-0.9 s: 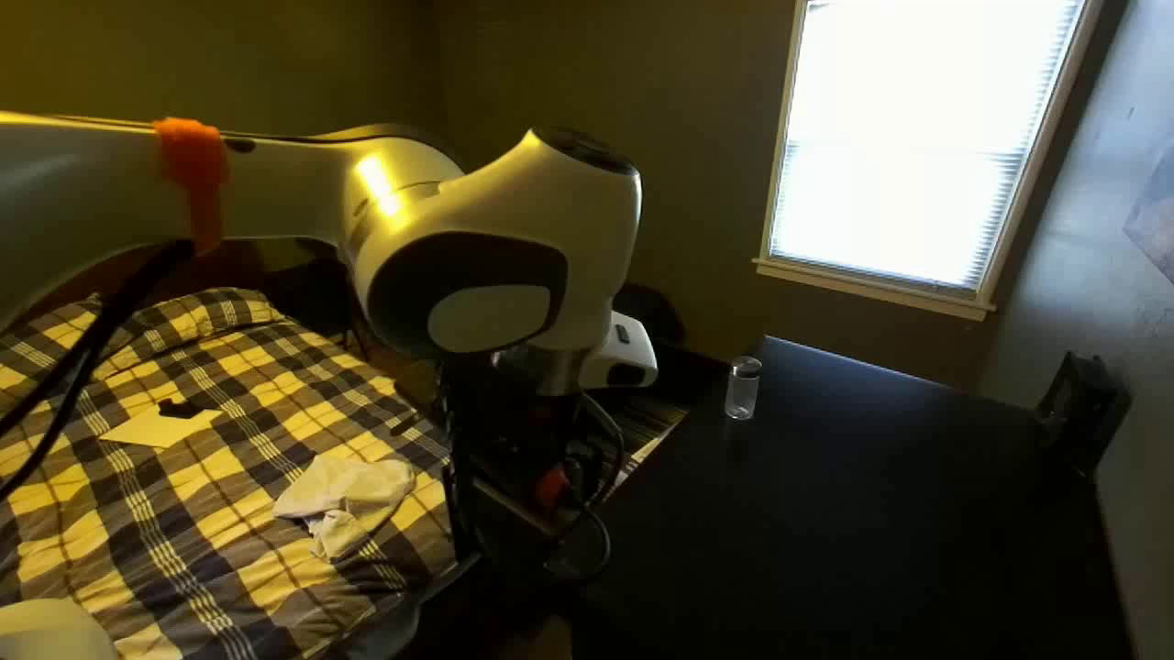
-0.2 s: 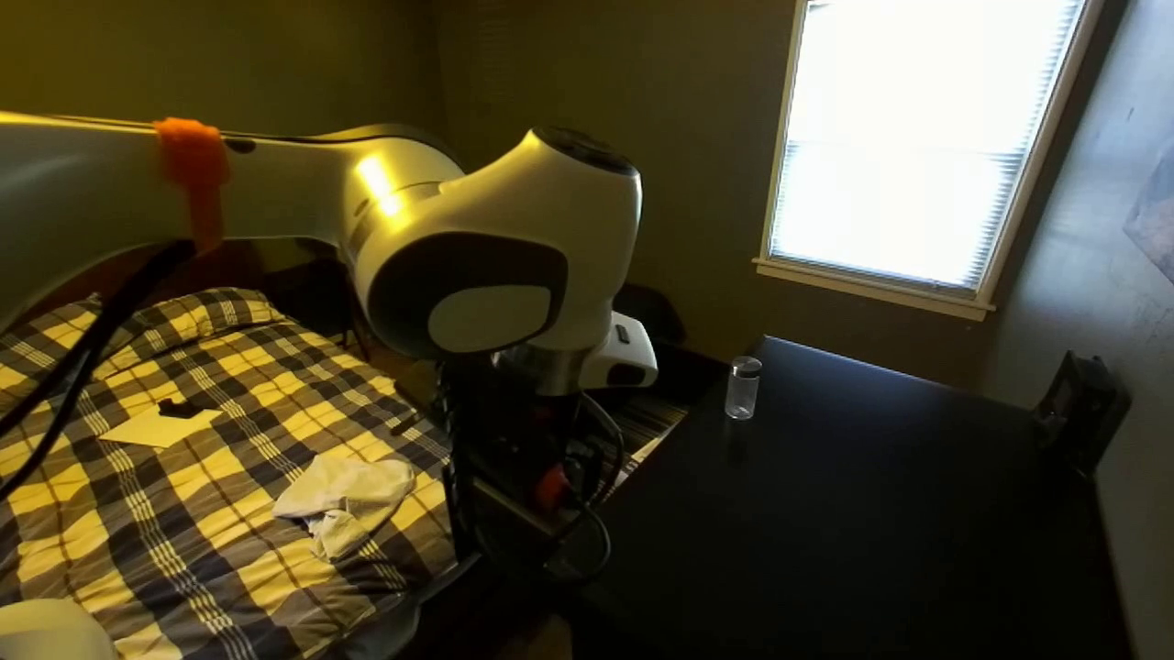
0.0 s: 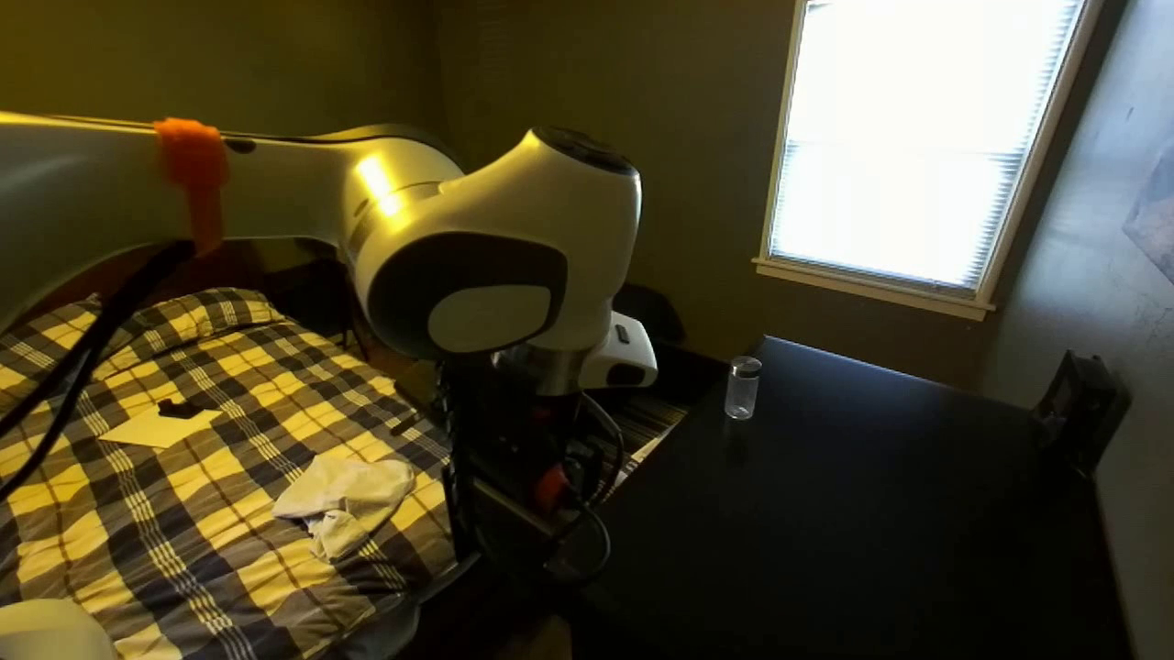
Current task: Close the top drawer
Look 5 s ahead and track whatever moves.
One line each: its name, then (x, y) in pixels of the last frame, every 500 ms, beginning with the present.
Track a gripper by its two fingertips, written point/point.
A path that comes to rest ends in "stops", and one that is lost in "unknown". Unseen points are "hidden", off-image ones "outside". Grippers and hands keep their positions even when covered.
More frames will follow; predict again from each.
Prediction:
black dresser drawer: (585, 458) (585, 458) (585, 458) (585, 458) (585, 458) (585, 458) (585, 458) (585, 458) (586, 458) (596, 463) (613, 471)
gripper: (556, 509)/(495, 459) (553, 503)/(491, 455) (552, 449)/(490, 432) (543, 395)/(485, 403) (533, 373)/(478, 388) (525, 373)/(471, 389) (532, 367)/(490, 391) (540, 375)/(505, 401) (547, 395)/(513, 423) (560, 400)/(528, 429) (580, 412)/(549, 443)

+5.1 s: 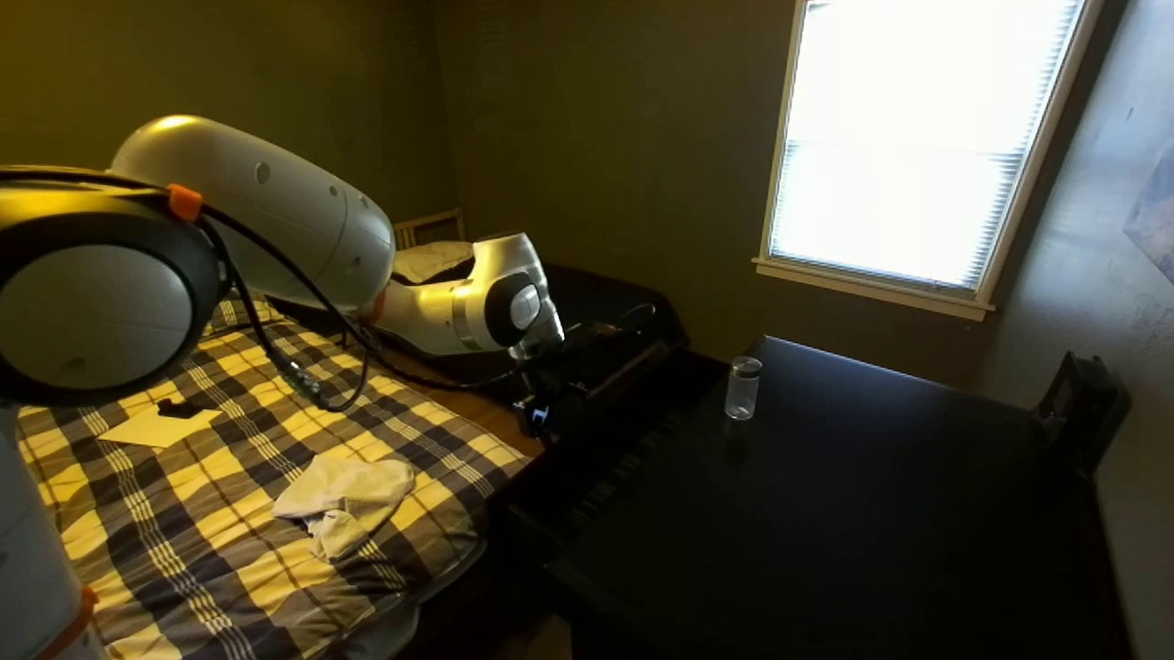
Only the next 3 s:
black dresser drawer: (618, 473) (637, 481) (650, 487) (665, 494) (676, 499) stops
gripper: (586, 415)/(553, 447) (602, 428)/(565, 461) (613, 442)/(574, 476) (628, 446)/(591, 484) (643, 452)/(608, 494) (606, 450)/(570, 489) (540, 396)/(495, 424)

